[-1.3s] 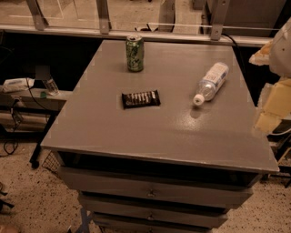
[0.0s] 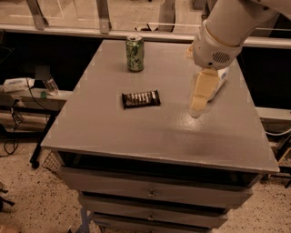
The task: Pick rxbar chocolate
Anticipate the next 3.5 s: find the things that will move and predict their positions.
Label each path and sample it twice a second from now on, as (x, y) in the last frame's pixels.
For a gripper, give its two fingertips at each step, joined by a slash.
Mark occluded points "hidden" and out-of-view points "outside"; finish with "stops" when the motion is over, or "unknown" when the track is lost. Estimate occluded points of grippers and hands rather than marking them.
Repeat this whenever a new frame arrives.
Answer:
robot gripper: (195, 115)/(187, 56) (182, 115)/(175, 61) (169, 115)/(163, 66) (160, 117)/(155, 72) (154, 118)/(151, 76) (151, 113)/(148, 80) (147, 108)/(146, 85) (145, 104)/(144, 89)

